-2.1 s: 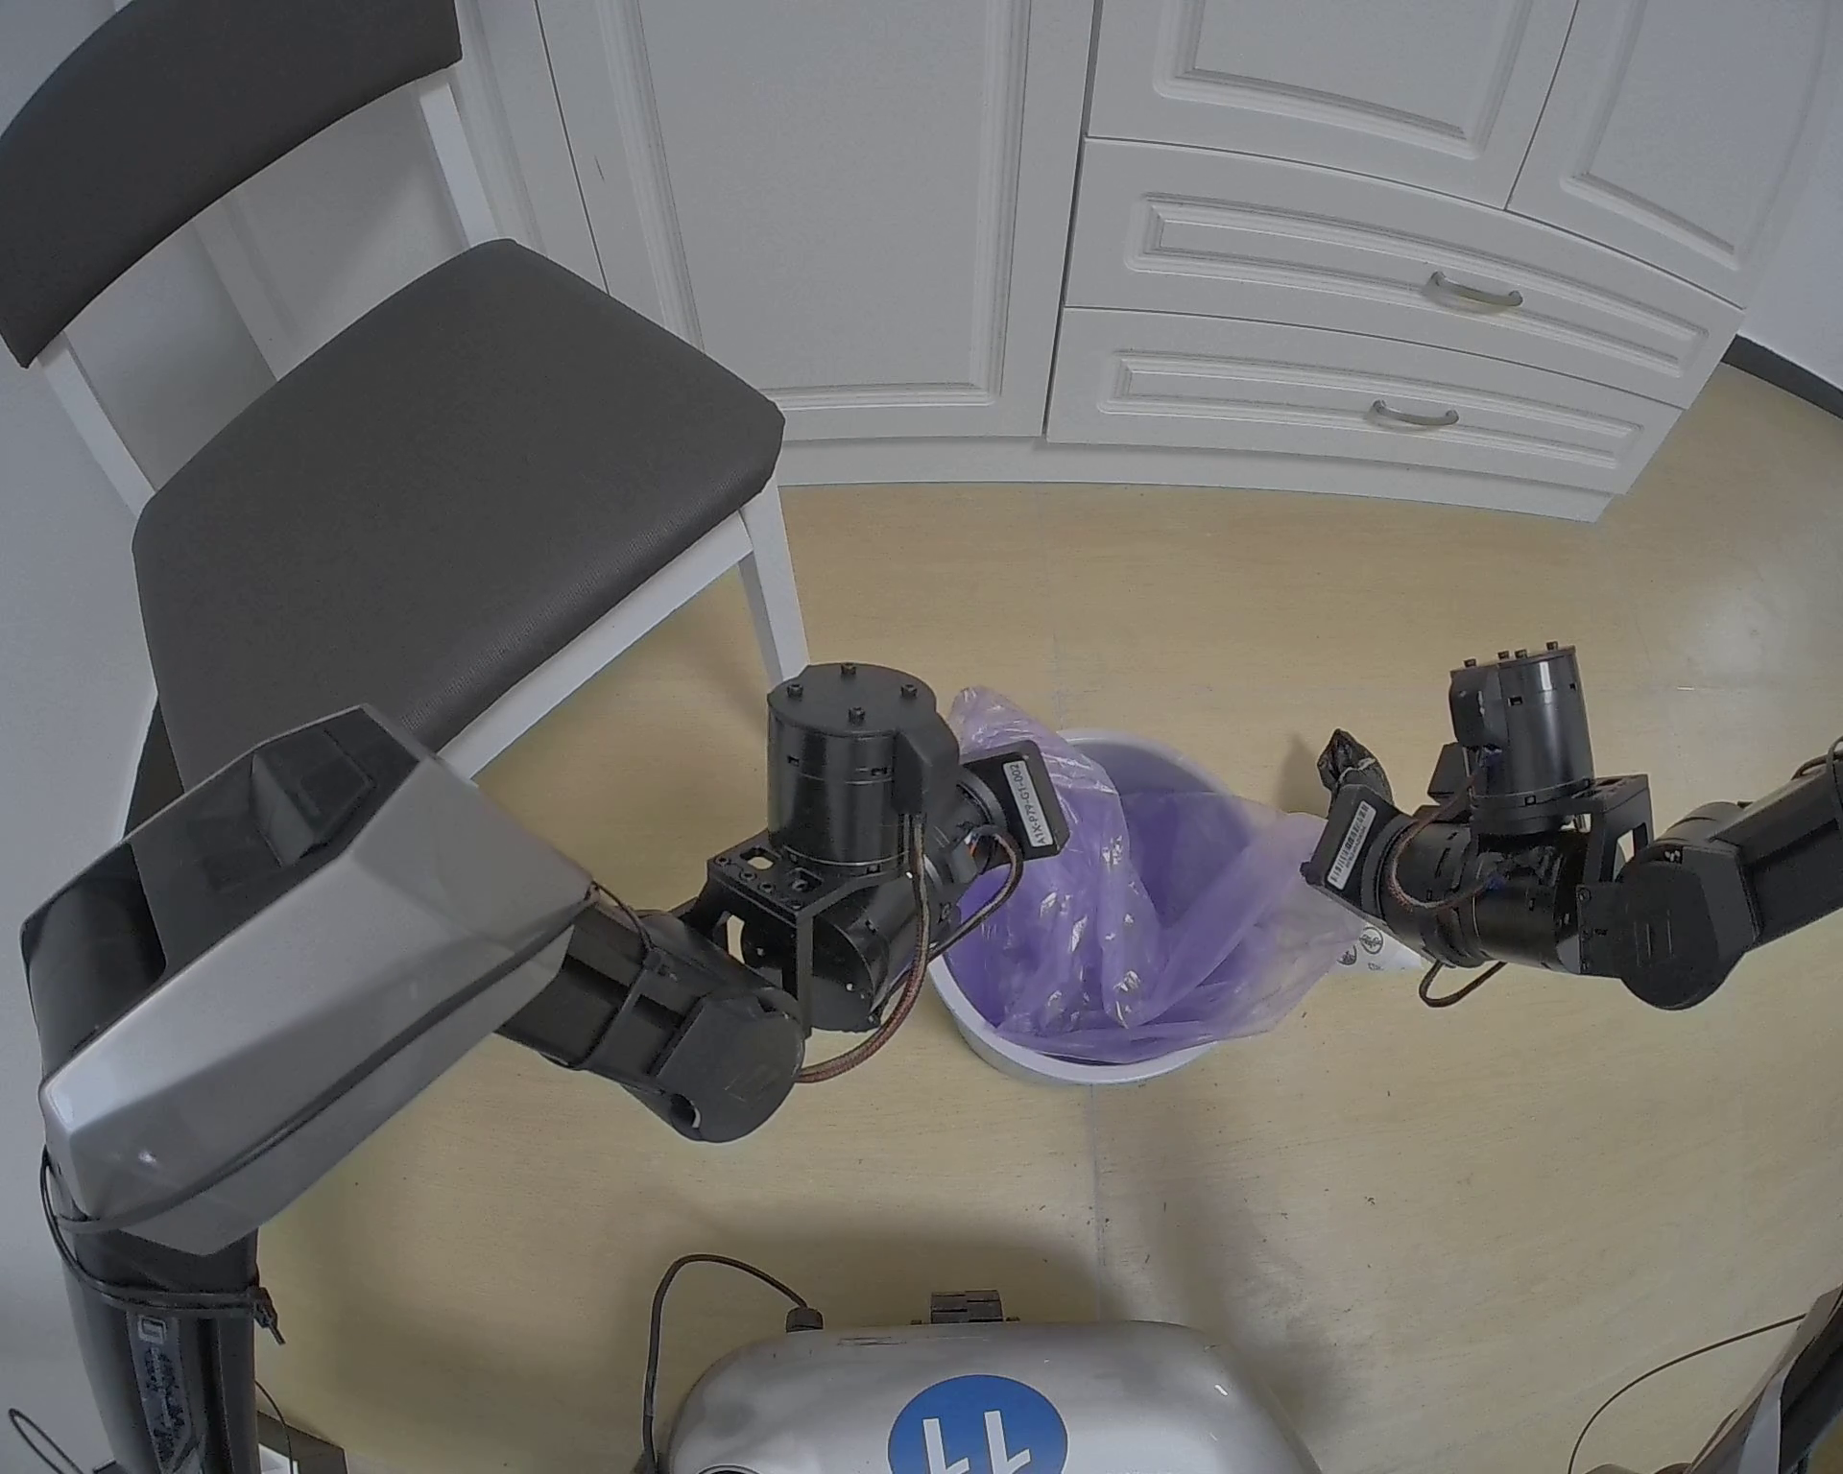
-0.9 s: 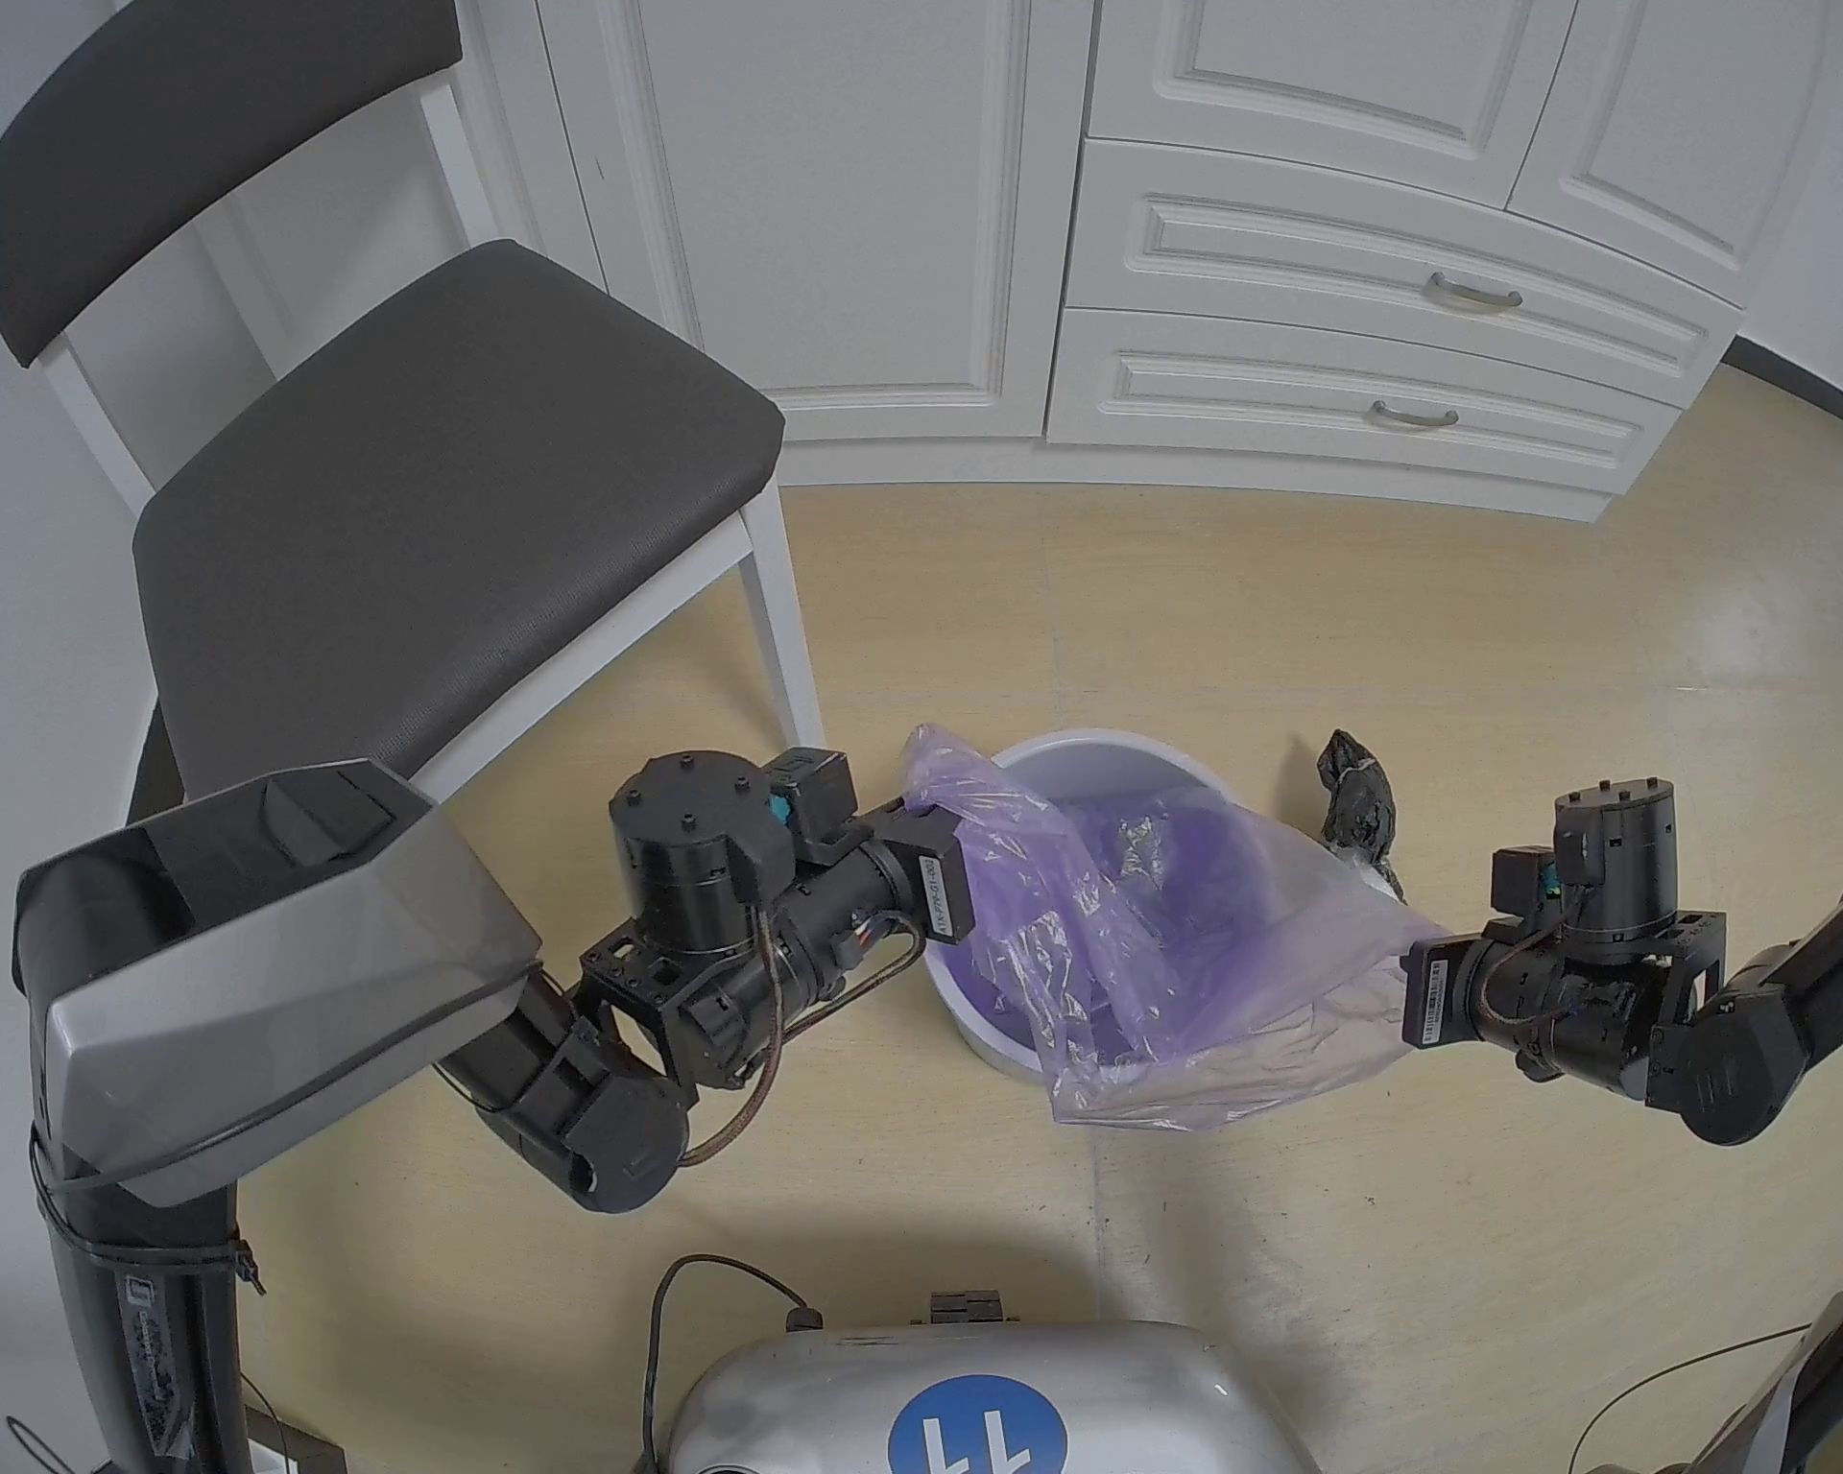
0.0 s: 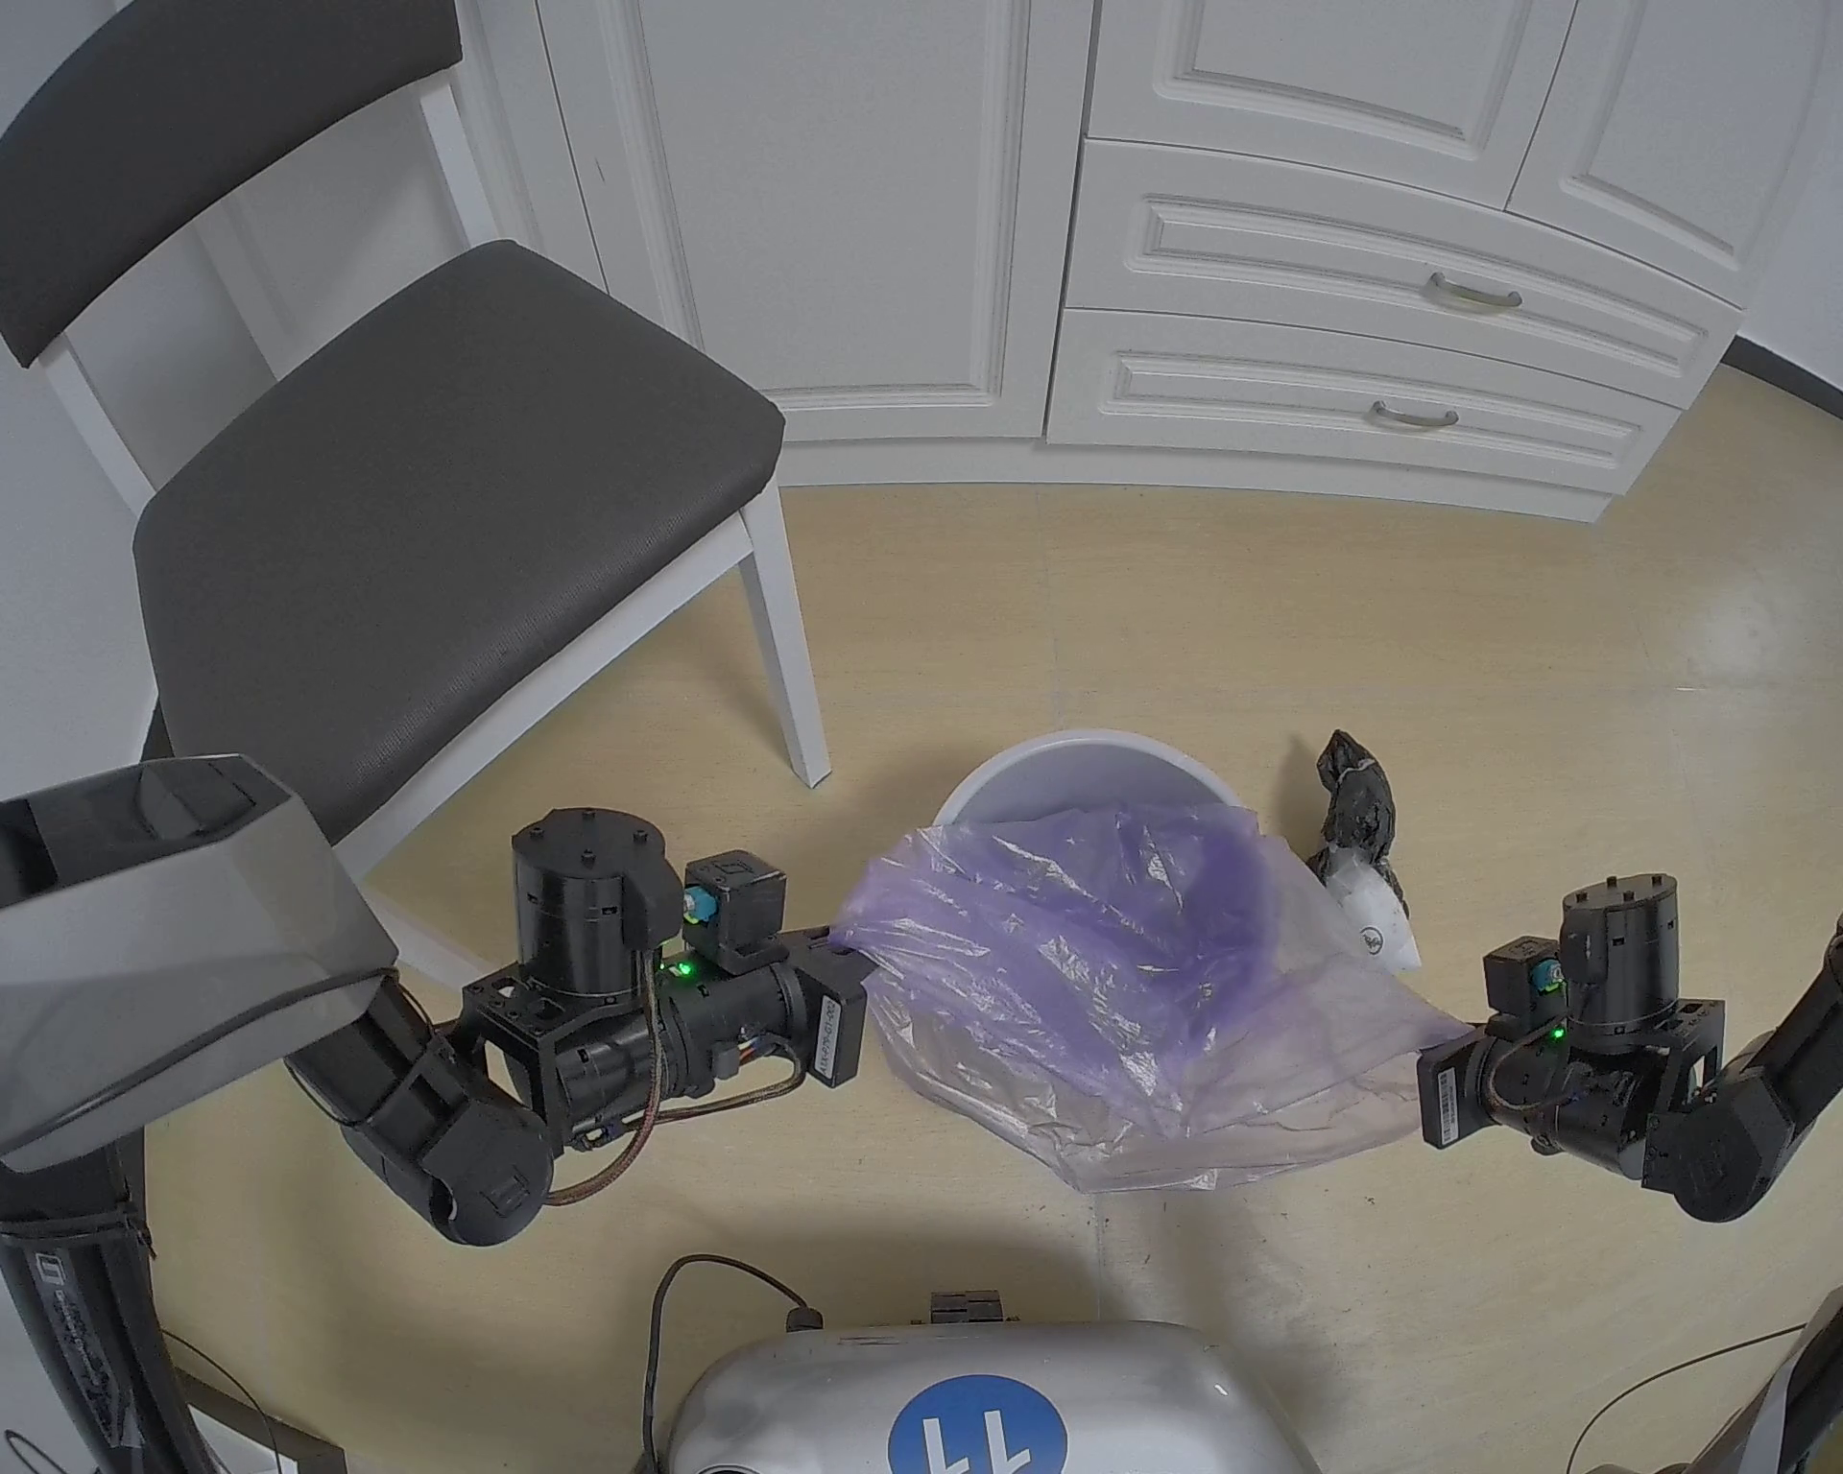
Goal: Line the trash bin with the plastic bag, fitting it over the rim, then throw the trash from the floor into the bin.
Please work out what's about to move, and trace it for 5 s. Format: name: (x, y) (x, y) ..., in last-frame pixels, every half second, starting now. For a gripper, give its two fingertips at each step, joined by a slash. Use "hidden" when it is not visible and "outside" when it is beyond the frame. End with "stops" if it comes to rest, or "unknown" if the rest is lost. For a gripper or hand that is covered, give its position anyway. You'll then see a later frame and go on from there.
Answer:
purple plastic bag: (1135, 993) (1156, 990) (1178, 987) (1194, 985) (1187, 988) (1181, 990) (1163, 999) (1140, 1002) stops
robot's left gripper: (884, 943)/(892, 947) (909, 817)/(916, 820) (982, 817)/(990, 817) (1092, 927)/(1100, 927) (1061, 933)/(1068, 933) (1000, 967)/(1008, 968) (940, 985)/(948, 987) (869, 962)/(877, 965) (857, 960)/(864, 963) (859, 969)/(867, 972) (851, 982)/(858, 986)
robot's right gripper: (1427, 1039)/(1433, 1036) (1450, 988)/(1456, 986) (1464, 960)/(1471, 959) (1439, 986)/(1446, 984) (1437, 993)/(1443, 991) (1444, 1022)/(1450, 1019) (1446, 1042)/(1453, 1039) (1450, 1039)/(1456, 1036) (1452, 1044)/(1458, 1041) (1454, 1047)/(1460, 1043) (1466, 1052)/(1472, 1048)

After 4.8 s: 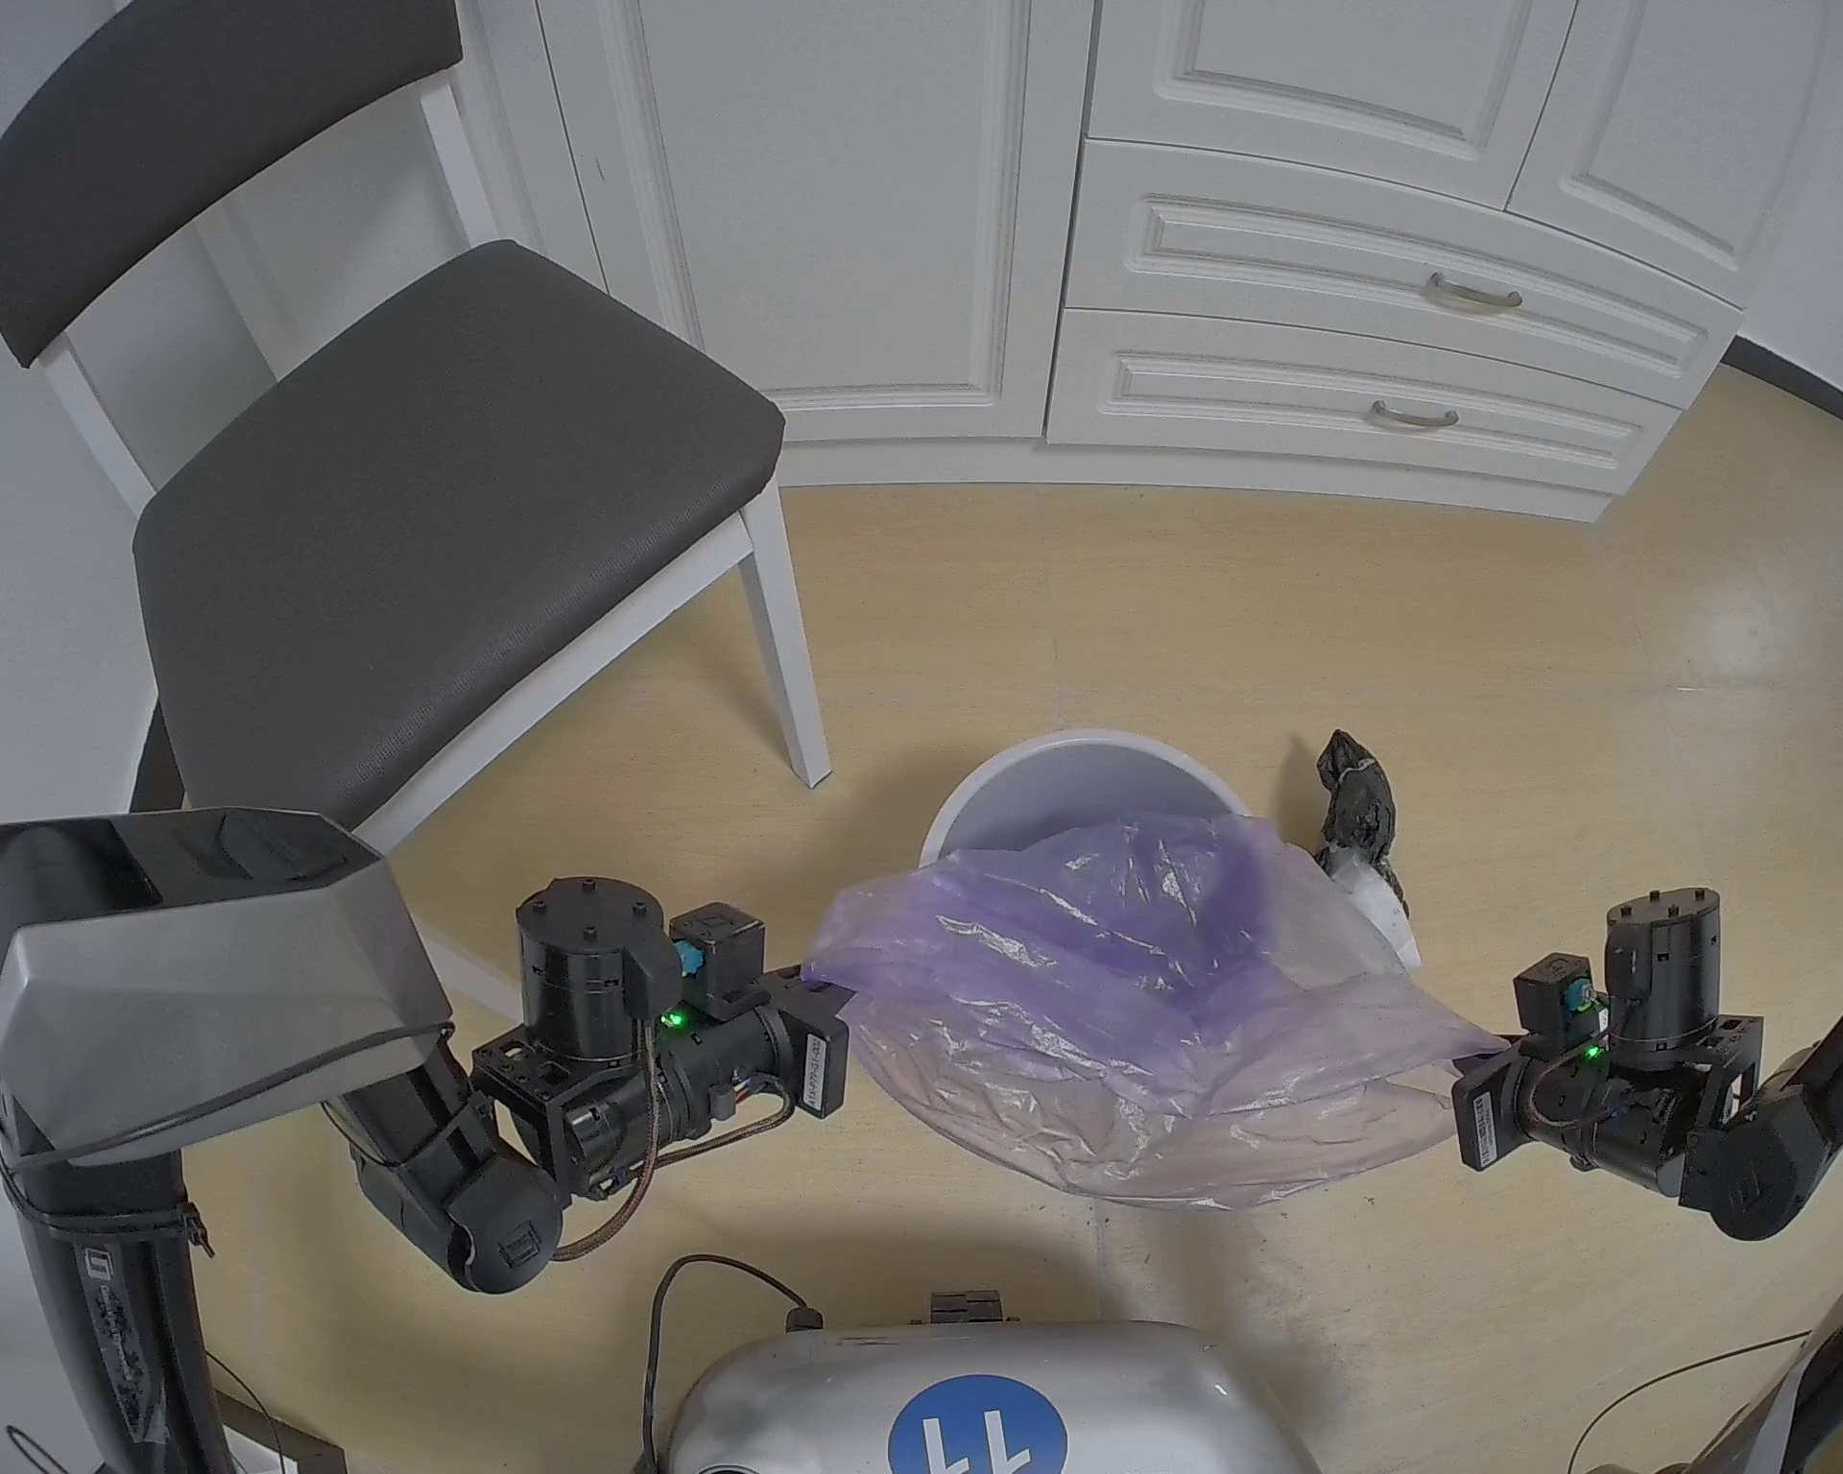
purple plastic bag: (1137, 1010) (1140, 1013) (1142, 1019) (1142, 1020) (1139, 1014) (1135, 1009) (1130, 1010) (1097, 999) (1077, 985) stops
robot's left gripper: (851, 975)/(859, 978) (848, 983)/(855, 987) (836, 1009)/(843, 1013) (851, 1027)/(858, 1031) (851, 1005)/(858, 1008) (848, 999)/(855, 1002) (837, 974)/(844, 977) (819, 975)/(826, 978) (817, 929)/(824, 931) stops
robot's right gripper: (1460, 1053)/(1466, 1049) (1470, 1058)/(1476, 1054) (1476, 1079)/(1482, 1074) (1457, 1087)/(1463, 1083) (1440, 1083)/(1446, 1079) (1440, 1071)/(1446, 1067) (1449, 1071)/(1455, 1067) (1391, 1073)/(1397, 1070) (1321, 1072)/(1328, 1069) (1295, 1094)/(1370, 1066) (1320, 1123)/(1411, 1068)

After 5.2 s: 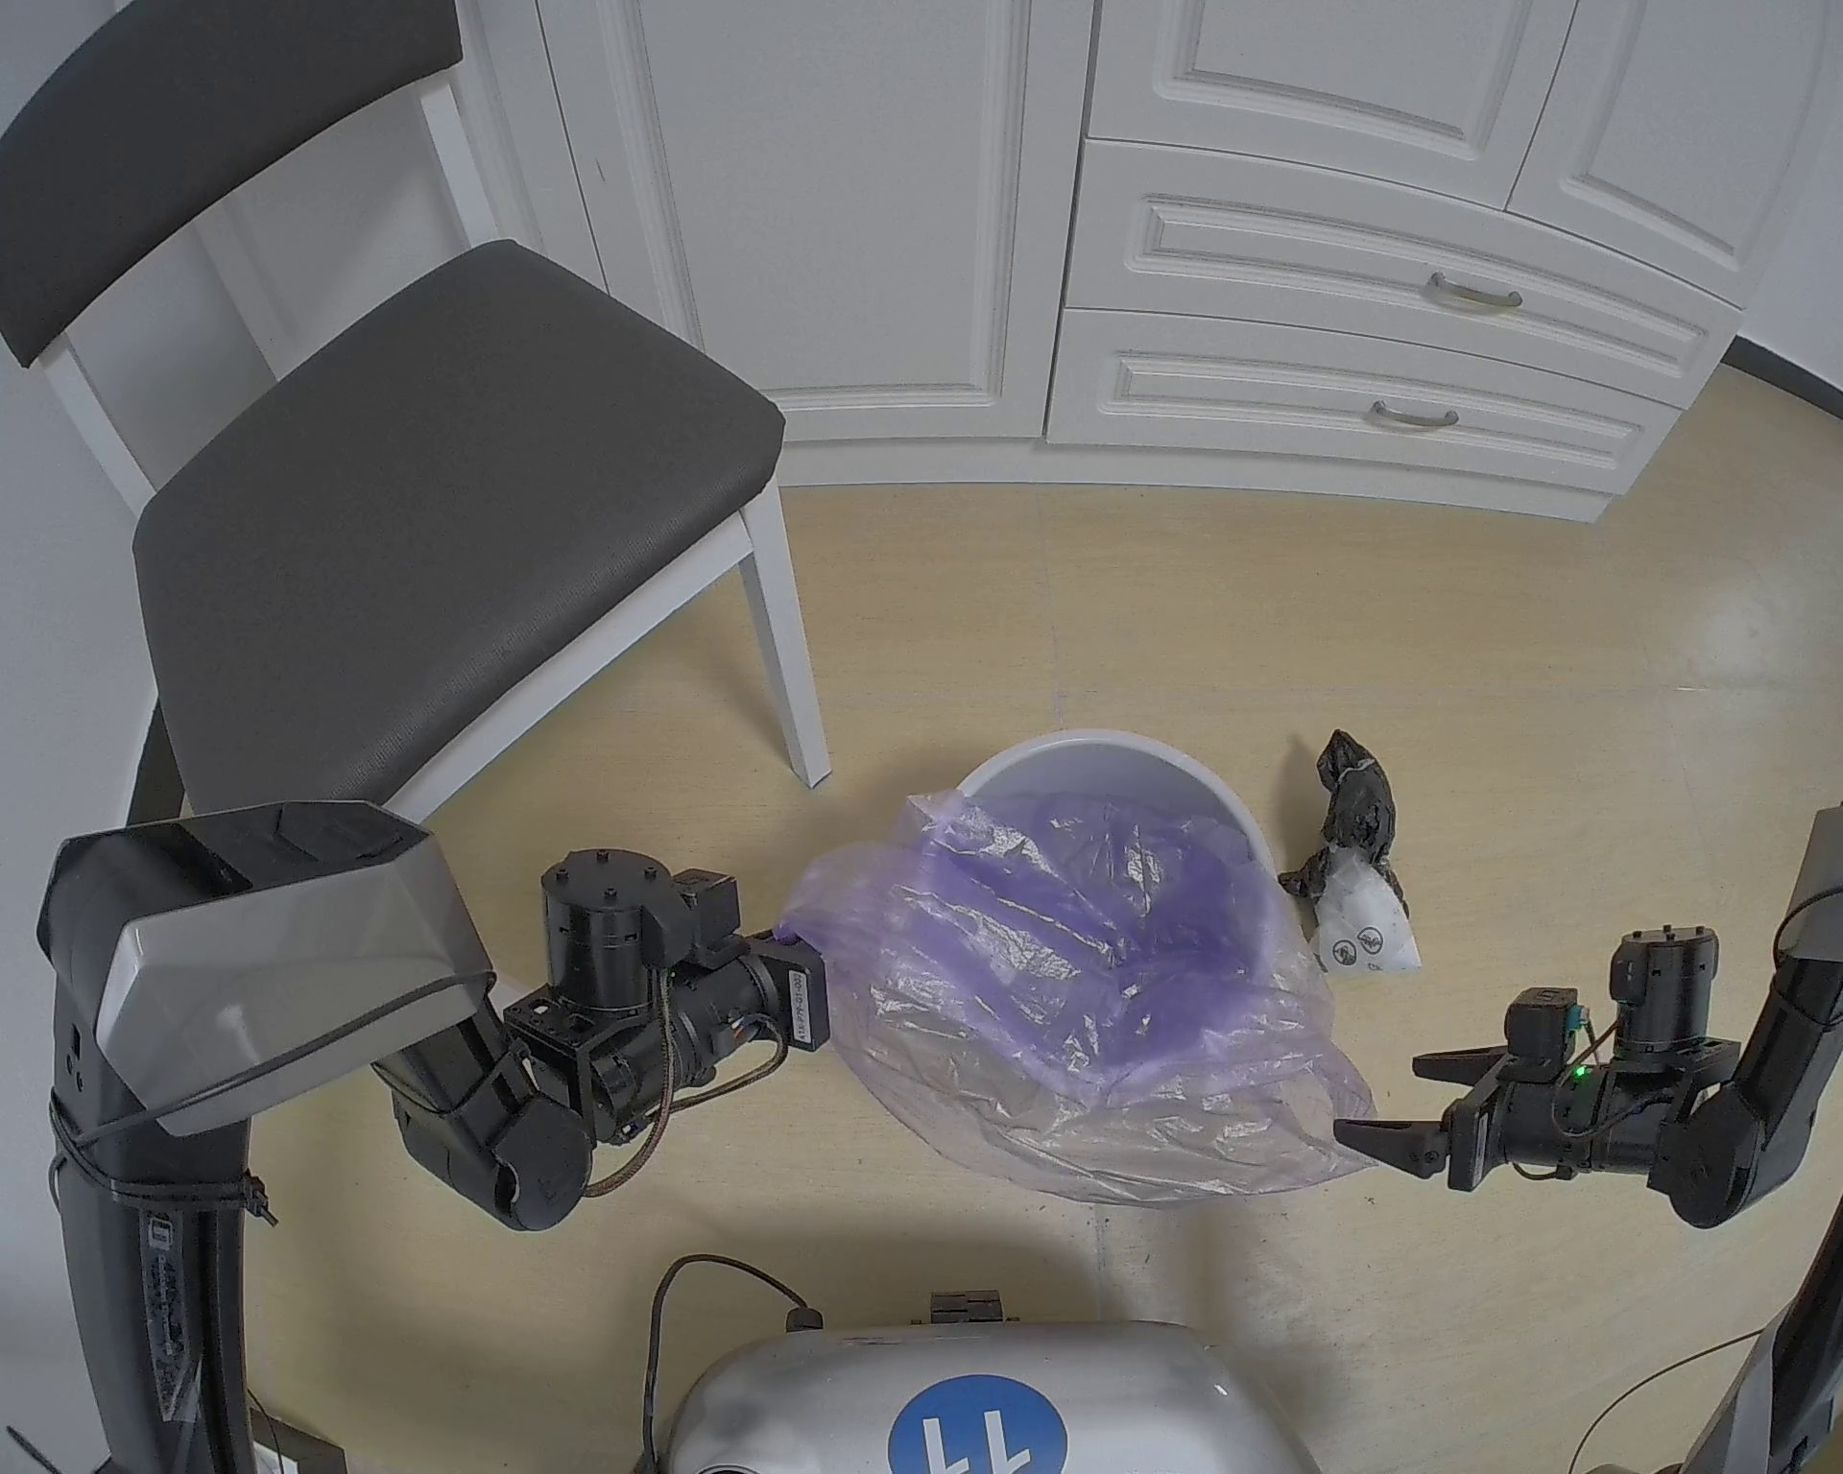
purple plastic bag: (1077, 999) (1080, 996) (1080, 993) (1079, 990) (1077, 990) (1077, 990) (1076, 990) (1071, 986) (1081, 942) (1096, 883) (1103, 856)
robot's left gripper: (818, 936)/(826, 937) (817, 942)/(825, 943) (829, 952)/(837, 954) (820, 953)/(829, 955) (750, 924)/(885, 962) (755, 922)/(891, 959) (757, 917)/(894, 954) (769, 909)/(907, 947) (820, 875)/(962, 895) (875, 847)/(1020, 853) (842, 841)/(979, 835)
robot's right gripper: (1340, 1134)/(1415, 1073) (1379, 1077)/(1469, 1012) (1353, 1006)/(1480, 944) (1248, 1008)/(1385, 923) (1161, 1072)/(1290, 973) (1052, 1090)/(1187, 994) (1047, 1086)/(1164, 1016) (1143, 933)/(1150, 930) (1159, 756)/(1167, 756) (1186, 678)/(1193, 680) (1182, 629)/(1189, 632)

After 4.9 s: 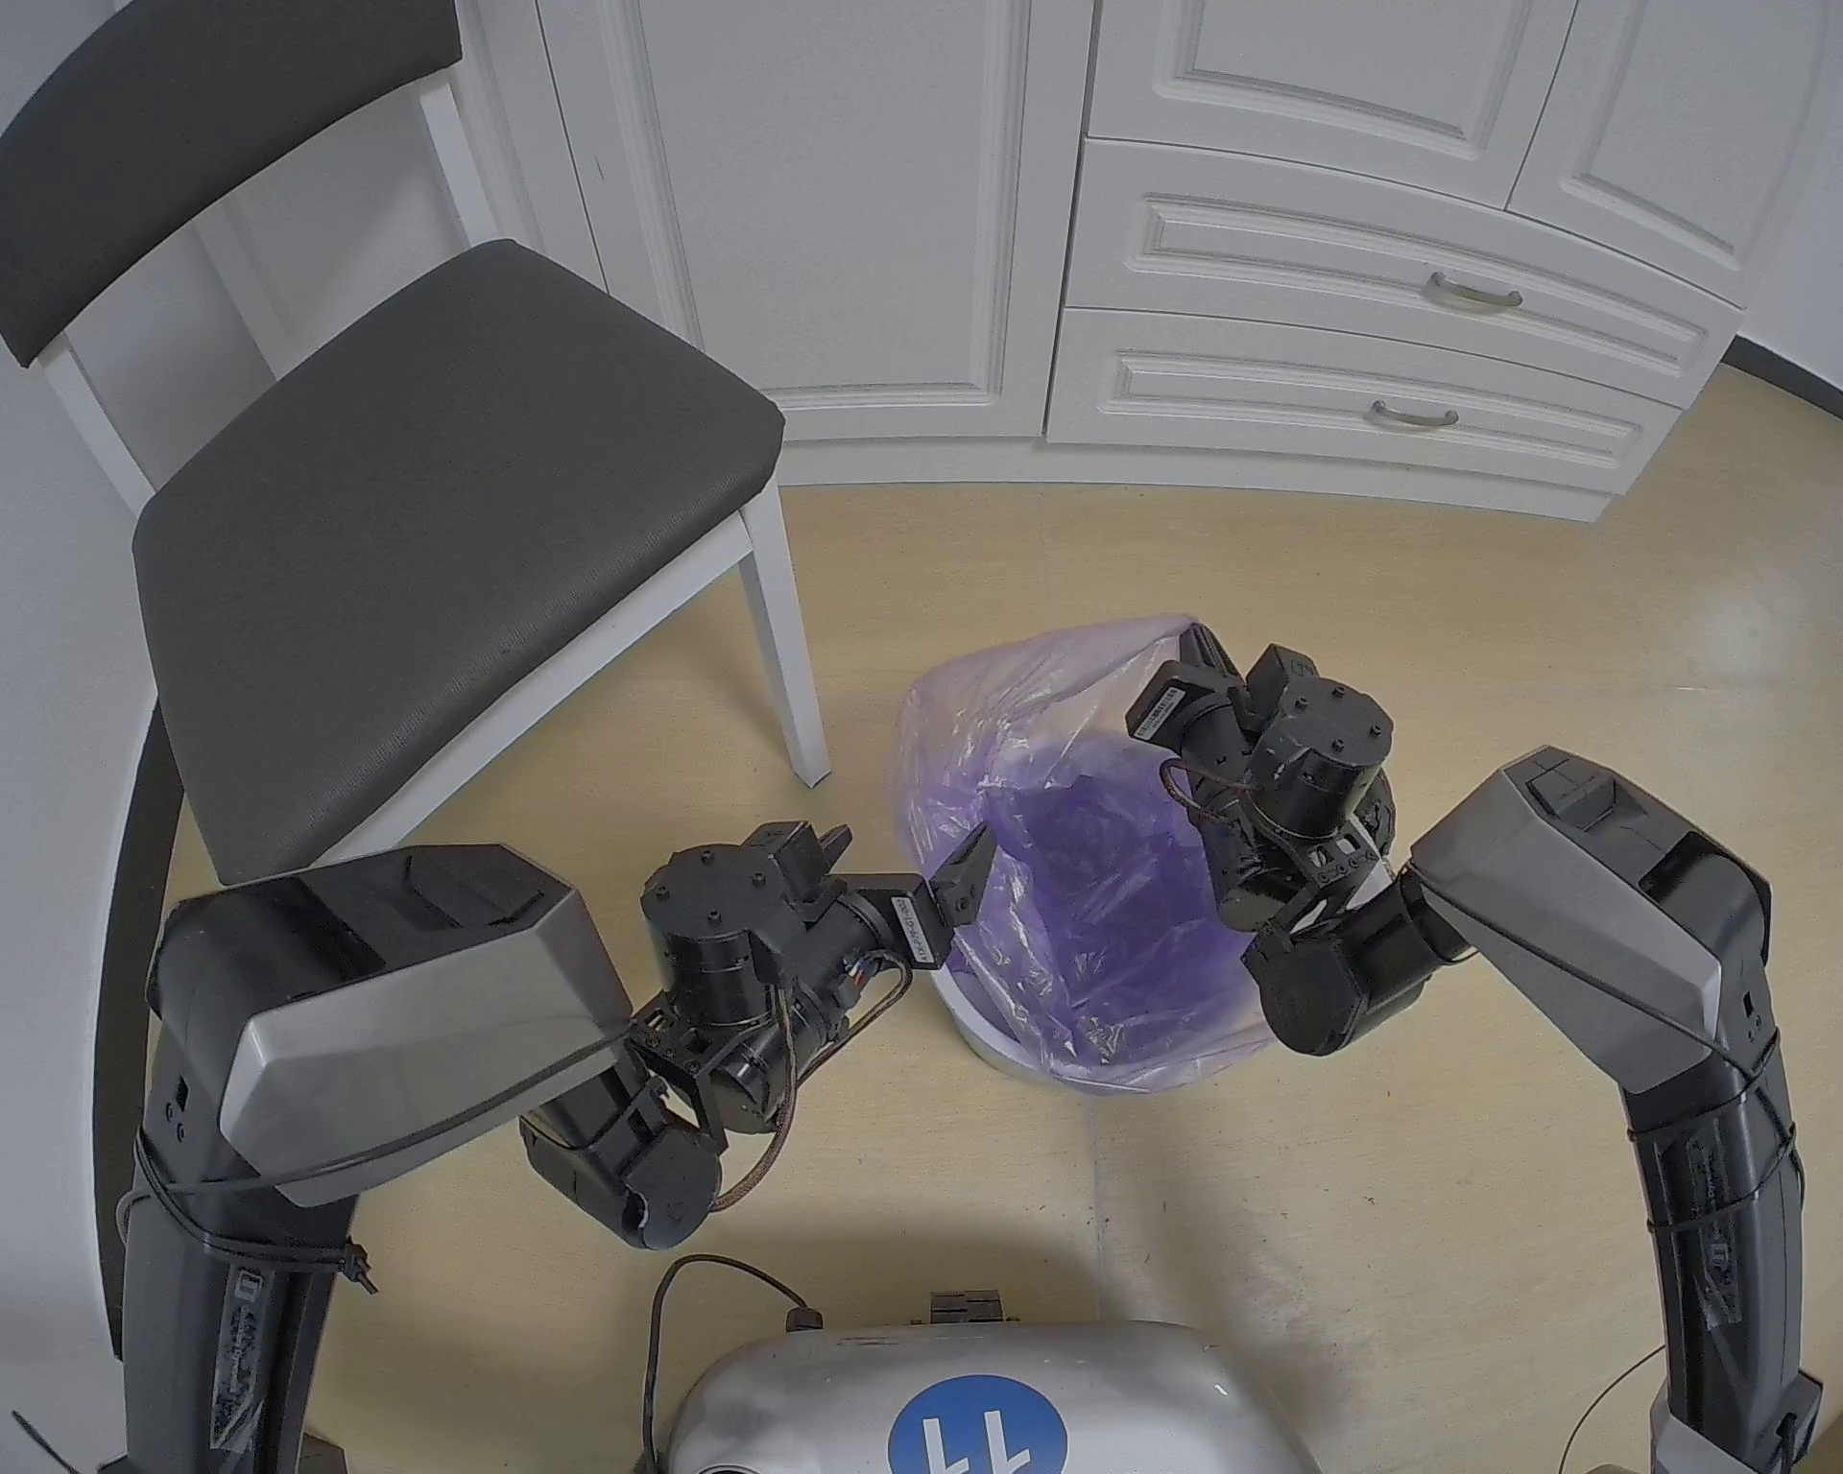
purple plastic bag: (1103, 855) (1106, 858) (1112, 860) (1117, 865) (1120, 872) (1132, 875) (1123, 910) (1119, 914) (1114, 936) (1117, 959) (1126, 947)
robot's left gripper: (850, 843)/(986, 838) (828, 817)/(969, 809) (839, 830)/(984, 826) (884, 894)/(1007, 893) (929, 912)/(938, 912) (942, 920)/(951, 920) (920, 1025)/(928, 1026) (893, 1039)/(901, 1040) (901, 1086)/(909, 1087) (900, 1111)/(908, 1113) (825, 1086)/(976, 1116)
robot's right gripper: (1189, 633)/(1195, 635) (1135, 615)/(1258, 655) (1197, 743)/(1343, 747) (1275, 935)/(1420, 873) (1307, 941)/(1452, 868) (1322, 940)/(1465, 865) (1317, 963)/(1457, 885) (1273, 1039)/(1407, 950) (1248, 1141)/(1366, 1042) (1269, 1120)/(1389, 1019) (1298, 1061)/(1423, 964)

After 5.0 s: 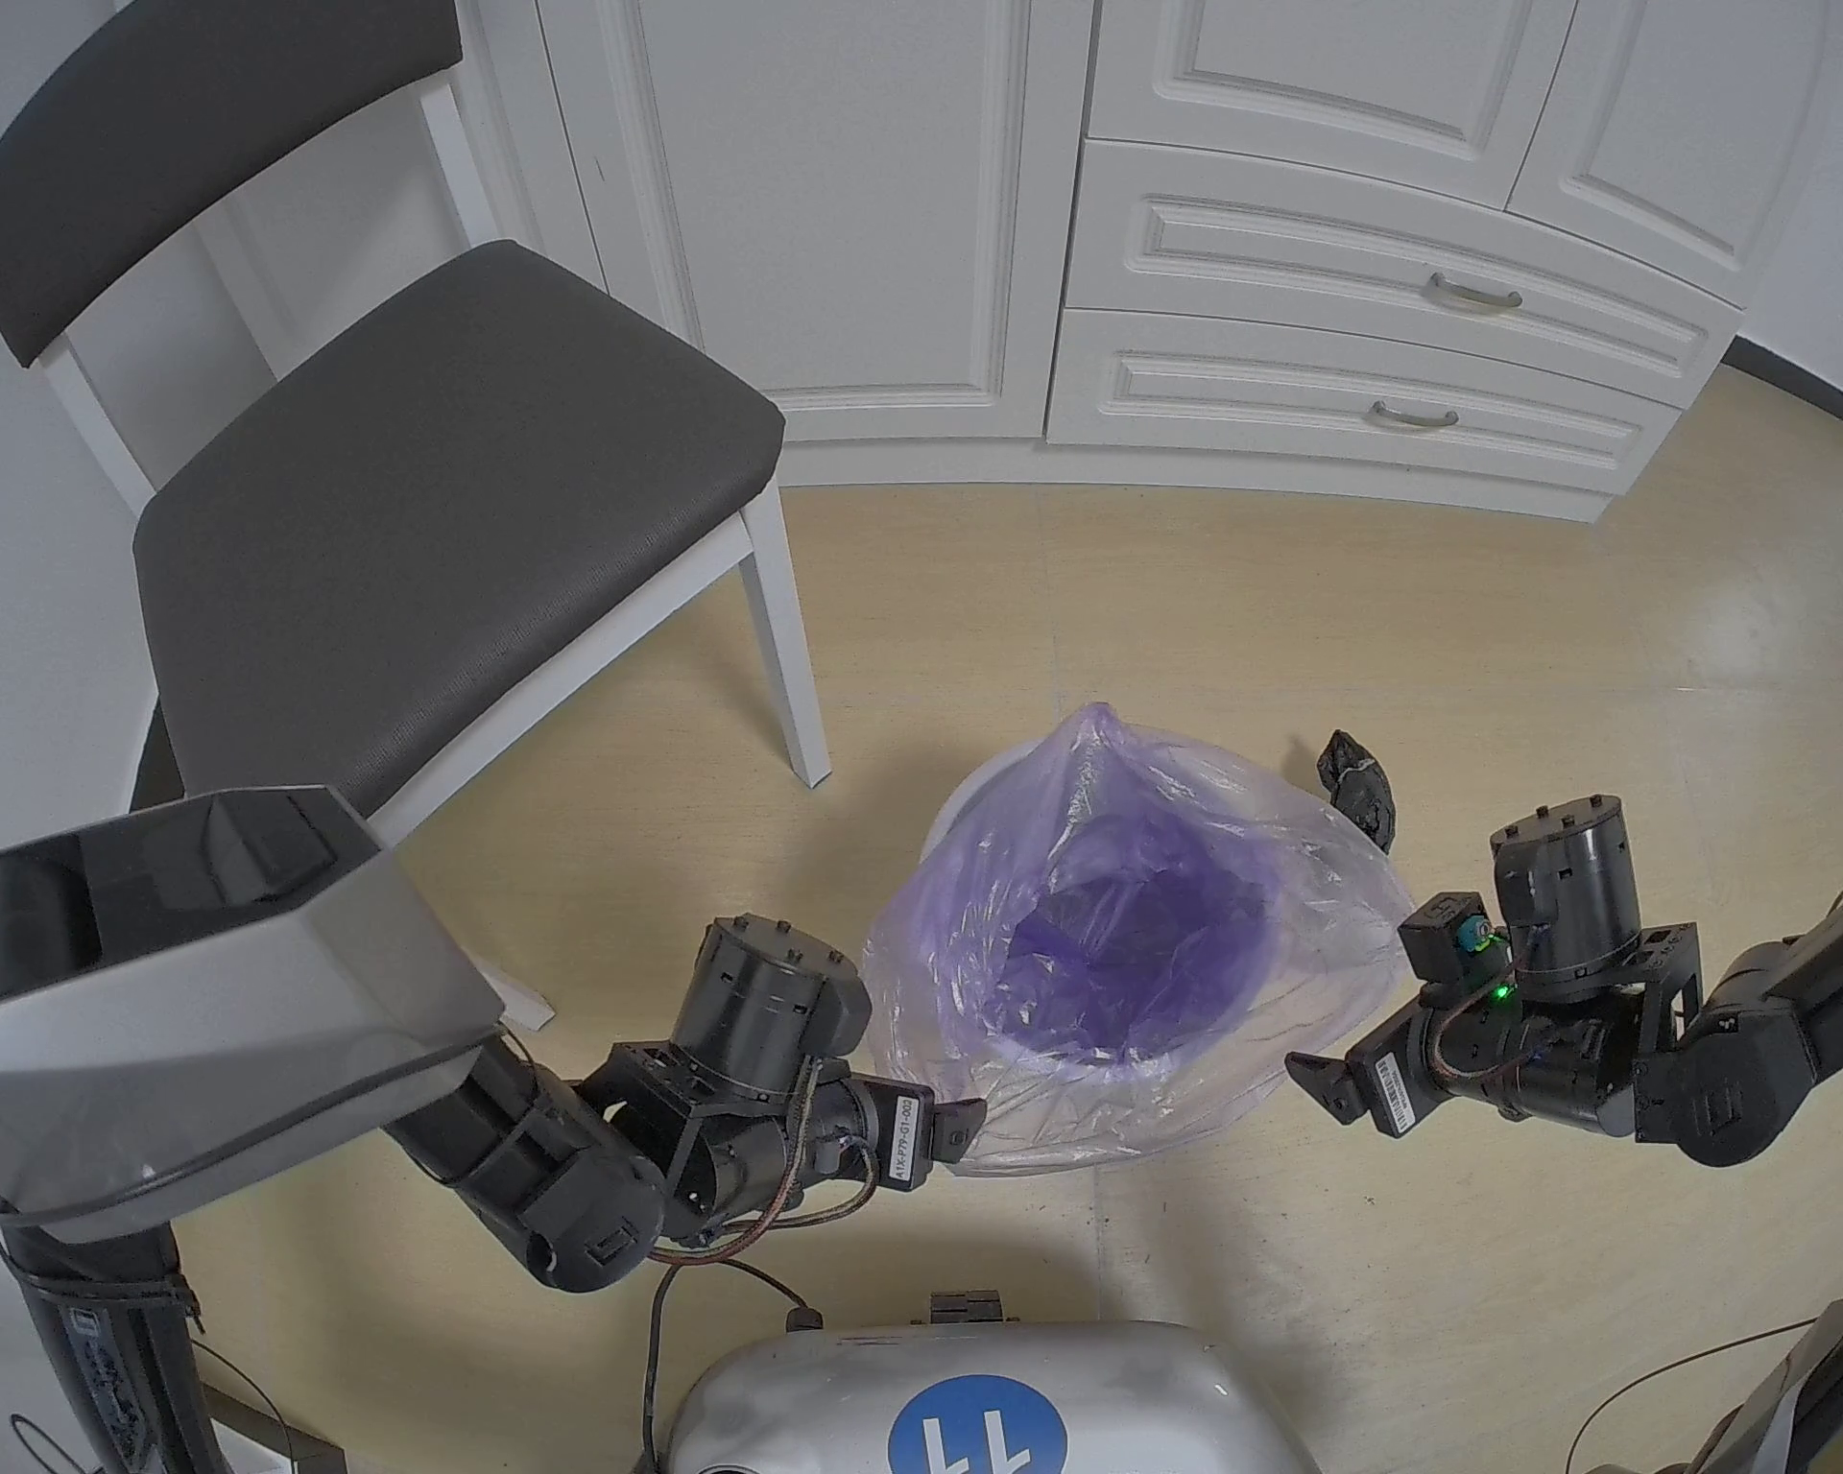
purple plastic bag: (1126, 947) (1128, 945) (1129, 944) (1129, 944) (1129, 938) (1132, 907) (1132, 858) (1123, 855) (1117, 869) (1123, 869) (1112, 884)
robot's left gripper: (825, 1086)/(976, 1116) (808, 1039)/(969, 1079) (805, 972)/(974, 1014) (897, 843)/(1063, 896) (910, 812)/(1059, 874) (837, 750)/(982, 797) (821, 708)/(961, 742) (786, 714)/(918, 737) (772, 777)/(902, 806) (778, 733)/(917, 762) (751, 855)/(890, 911)
robot's right gripper: (1298, 1061)/(1423, 964) (1323, 1014)/(1452, 921) (1343, 971)/(1471, 886) (1279, 874)/(1409, 829) (1264, 841)/(1391, 821) (1283, 798)/(1404, 794) (1273, 751)/(1390, 768) (1263, 768)/(1377, 787) (1269, 799)/(1383, 815) (1278, 781)/(1397, 794) (1219, 960)/(1347, 920)

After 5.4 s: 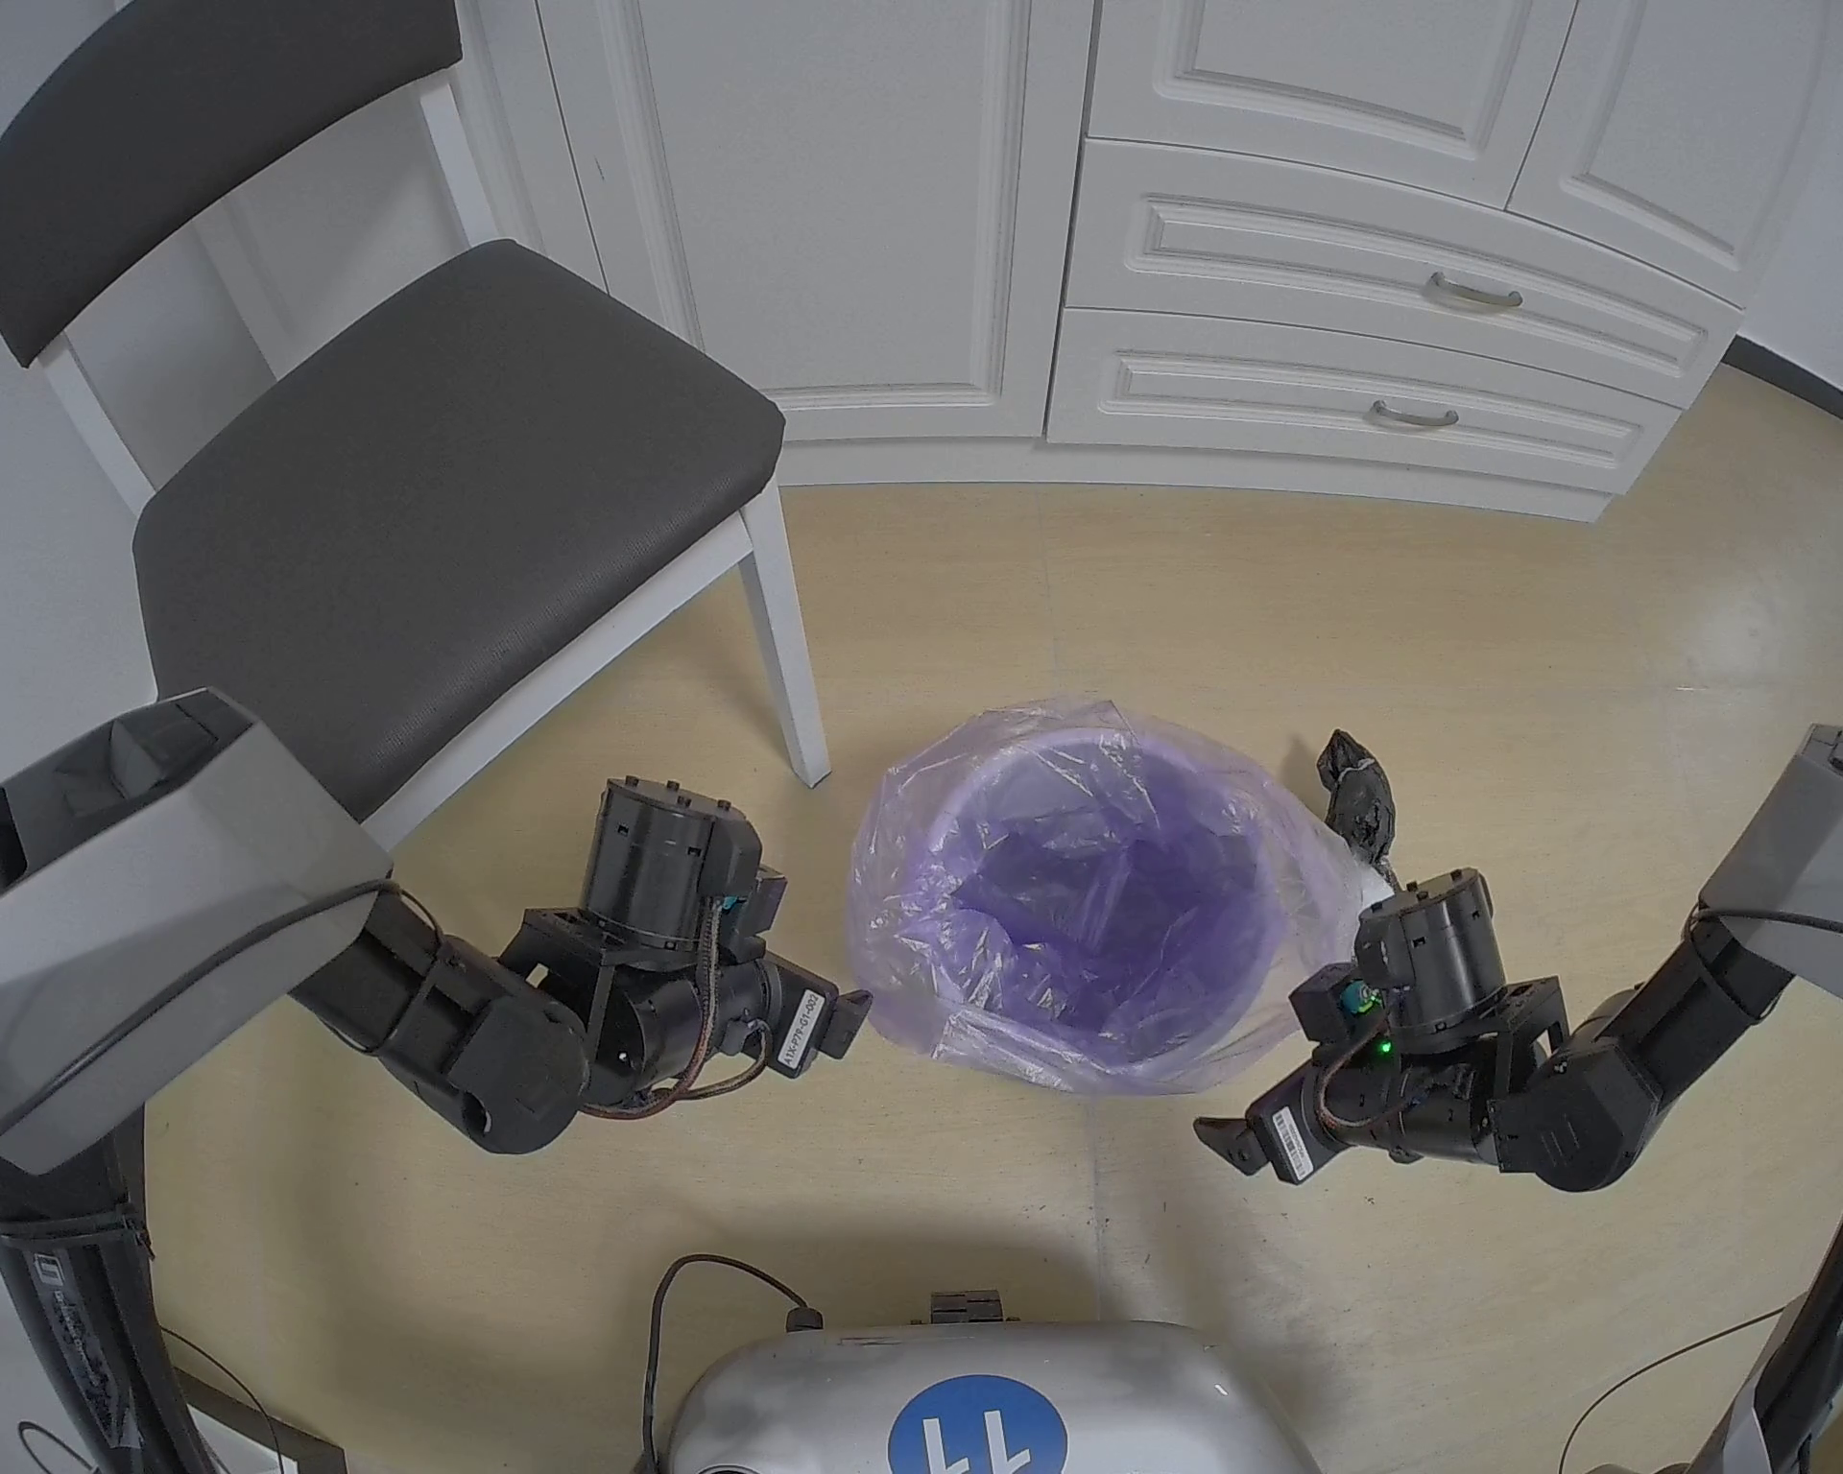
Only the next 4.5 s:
purple plastic bag: (1103, 895) (1106, 890) (1106, 890) (1112, 887) (1108, 888) (1104, 908) (1115, 910) (1120, 907) (1109, 916) (1094, 932)
robot's left gripper: (725, 934)/(862, 1005) (706, 909)/(853, 980) (658, 901)/(815, 970) (628, 899)/(785, 962) (622, 889)/(781, 948) (627, 907)/(785, 963) (767, 819)/(932, 875) (888, 766)/(1046, 813) (825, 799)/(974, 837) (755, 898)/(902, 943)
robot's right gripper: (1205, 1122)/(1321, 1036) (1172, 1134)/(1289, 1037) (1072, 1072)/(1201, 986) (1071, 1043)/(1114, 1022) (1069, 1081)/(1076, 1077) (1031, 1199)/(1041, 1191) (997, 1184)/(1131, 1090) (1152, 1011)/(1295, 938) (1258, 924)/(1390, 875) (1292, 1013)/(1410, 945)

